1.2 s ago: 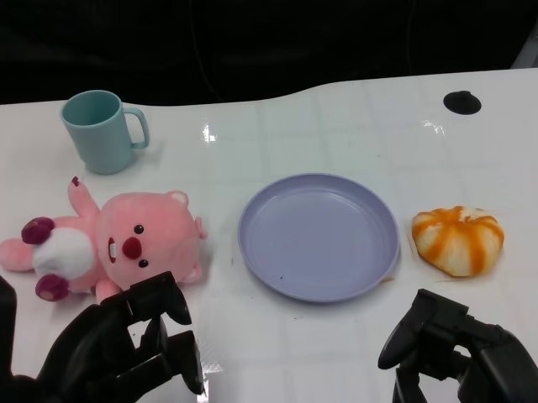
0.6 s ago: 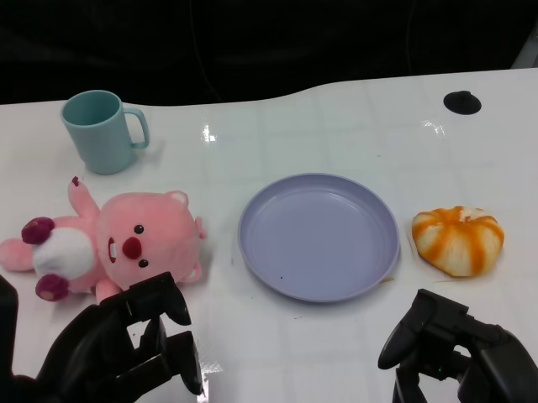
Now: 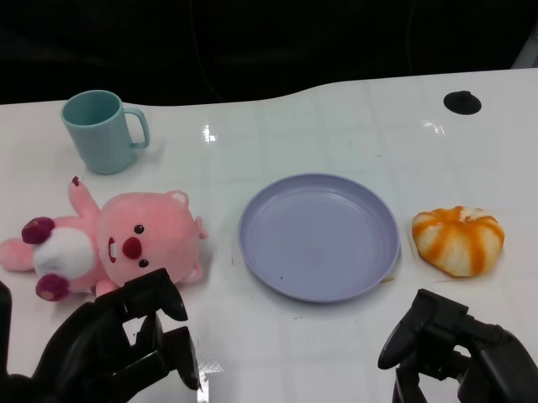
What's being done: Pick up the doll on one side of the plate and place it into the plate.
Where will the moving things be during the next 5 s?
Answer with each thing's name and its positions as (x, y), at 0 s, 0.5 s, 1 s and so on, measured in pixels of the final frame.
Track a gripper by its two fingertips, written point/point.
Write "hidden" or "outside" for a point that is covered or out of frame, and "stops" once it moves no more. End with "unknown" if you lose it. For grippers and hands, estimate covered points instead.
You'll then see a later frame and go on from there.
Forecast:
pink plush doll: (112, 245) (112, 245) (112, 245) (112, 245) (112, 245) (112, 244) (109, 238) (110, 237) (124, 213) (172, 181) (245, 180)
left gripper: (153, 314)/(184, 319) (167, 284)/(207, 254) (169, 269)/(187, 191) (128, 262)/(139, 159) (93, 266)/(110, 173) (85, 267)/(101, 195) (85, 259)/(97, 209) (88, 258)/(99, 210) (106, 236)/(109, 181) (155, 207)/(154, 148) (225, 205)/(228, 149)

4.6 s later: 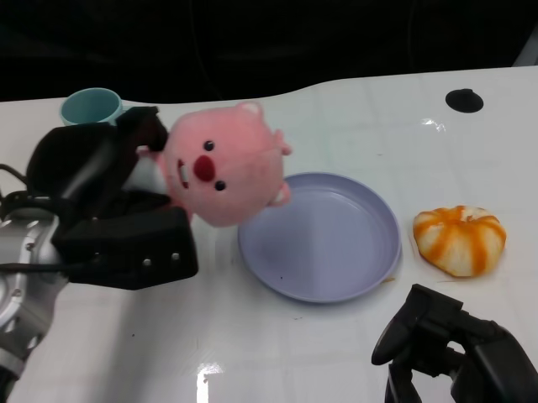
pink plush doll: (183, 175) (261, 181) (304, 206) (314, 227) (312, 230) stops
left gripper: (166, 201)/(165, 141) (240, 206)/(244, 151) (282, 220)/(286, 175) (290, 235)/(304, 185) (285, 235)/(307, 167) (274, 239)/(303, 163) (236, 257)/(270, 208) (198, 276)/(237, 254) (177, 300)/(217, 294) (180, 327)/(213, 319) (178, 327)/(209, 322)

